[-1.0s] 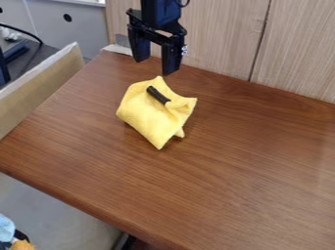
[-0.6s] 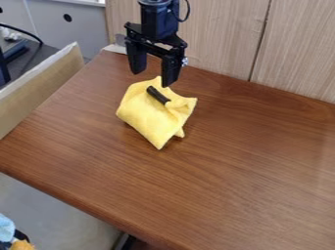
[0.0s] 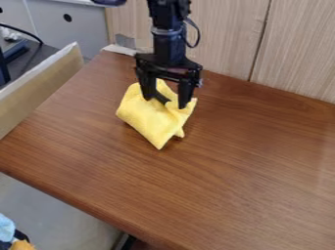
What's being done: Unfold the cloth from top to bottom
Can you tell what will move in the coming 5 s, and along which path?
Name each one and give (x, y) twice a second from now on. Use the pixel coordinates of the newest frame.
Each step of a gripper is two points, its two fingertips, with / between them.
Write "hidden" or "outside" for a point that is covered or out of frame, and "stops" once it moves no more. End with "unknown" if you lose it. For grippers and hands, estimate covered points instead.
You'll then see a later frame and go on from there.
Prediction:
yellow cloth: (155, 111) (155, 112) (154, 112) (153, 111) (151, 109) (148, 110) (140, 117) (131, 124) (130, 125) (131, 123) (132, 122)
black marker: (159, 95) (159, 96) (157, 99) hidden hidden hidden hidden (130, 104) stops
black robot gripper: (149, 99)/(183, 108) (148, 107)/(180, 111) (148, 110)/(172, 112) (143, 104)/(160, 105) (138, 97)/(149, 97) (128, 98)/(134, 98) (99, 131)/(106, 131) (71, 164)/(77, 164) (61, 168)/(76, 169) (55, 165)/(82, 167) (51, 150)/(86, 154)

